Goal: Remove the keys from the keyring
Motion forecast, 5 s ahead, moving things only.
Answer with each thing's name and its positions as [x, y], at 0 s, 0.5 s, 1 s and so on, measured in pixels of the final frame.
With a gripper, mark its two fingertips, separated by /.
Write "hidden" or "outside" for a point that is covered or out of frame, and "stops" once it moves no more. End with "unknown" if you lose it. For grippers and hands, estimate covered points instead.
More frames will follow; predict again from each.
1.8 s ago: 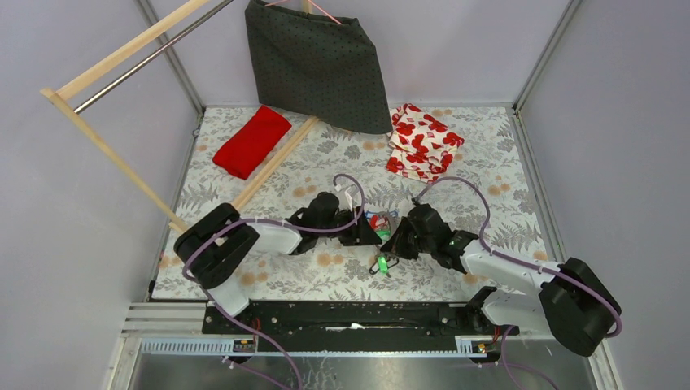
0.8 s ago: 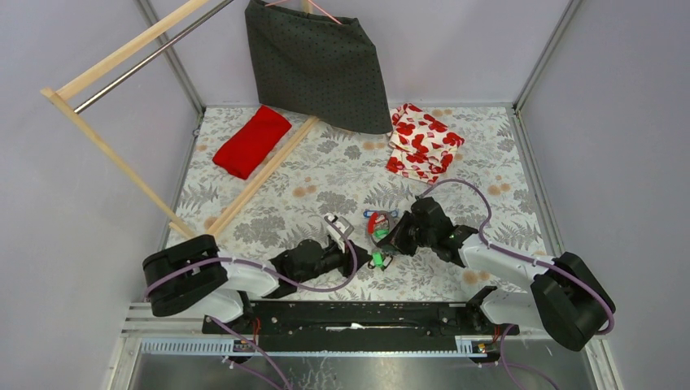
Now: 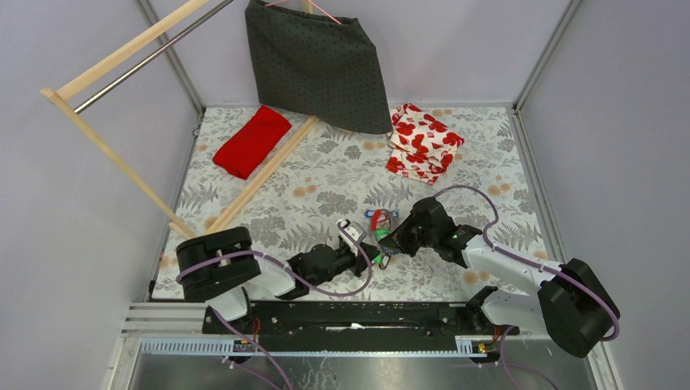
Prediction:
robot's right gripper: [381, 241]/[381, 241] [381, 241]/[381, 241] [379, 239]/[379, 239] [378, 243]/[378, 243] [376, 248]/[376, 248] [376, 257]/[376, 257] [378, 258]/[378, 258] [379, 258]/[379, 258] [381, 258]/[381, 258] [386, 258]/[392, 260] [394, 253]/[401, 258]

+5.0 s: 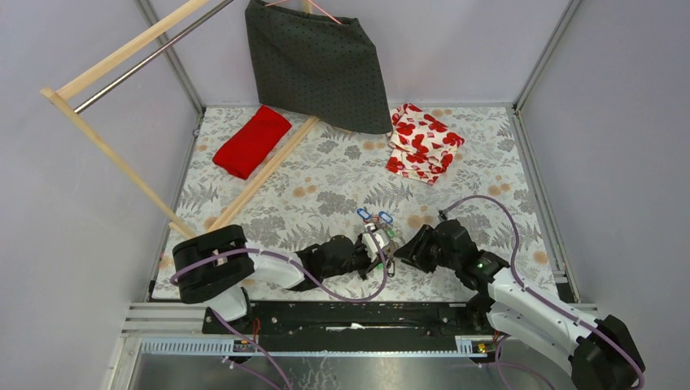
large keyring with coloured key tags: [381, 237] [381, 237] [381, 237] [381, 237] [382, 236] [382, 236] [383, 236] [383, 237] [384, 238] [390, 244] [396, 247]
robot's right gripper: [395, 253]/[401, 258] [395, 252]/[402, 260] [390, 252]/[397, 261] [388, 248]/[394, 257] [390, 248]/[394, 254] [392, 252]/[394, 255] [392, 254]/[392, 254] [391, 258]/[391, 258] [388, 263]/[388, 263] [385, 271]/[385, 271] [387, 274]/[387, 274]

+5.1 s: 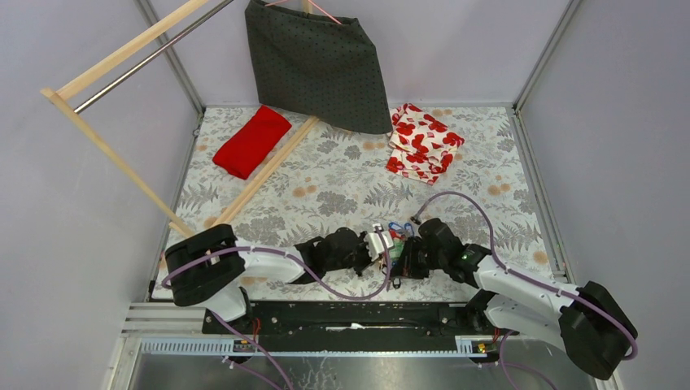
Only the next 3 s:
large keyring with coloured key tags: [398, 248] [399, 247] [404, 238] stops
key with green tag: [382, 259] hidden [331, 210] hidden hidden hidden hidden
robot's left gripper: [382, 256]/[382, 256] [366, 240]/[366, 240] [334, 208]/[334, 208] [317, 208]/[319, 207] [307, 205]/[335, 204] [314, 205]/[341, 209] [321, 201]/[348, 208]
robot's right gripper: [390, 274]/[390, 274] [397, 265]/[397, 265] [399, 246]/[399, 246] [396, 239]/[396, 239] [394, 235]/[396, 235] [385, 217]/[408, 224] [400, 203]/[424, 211]

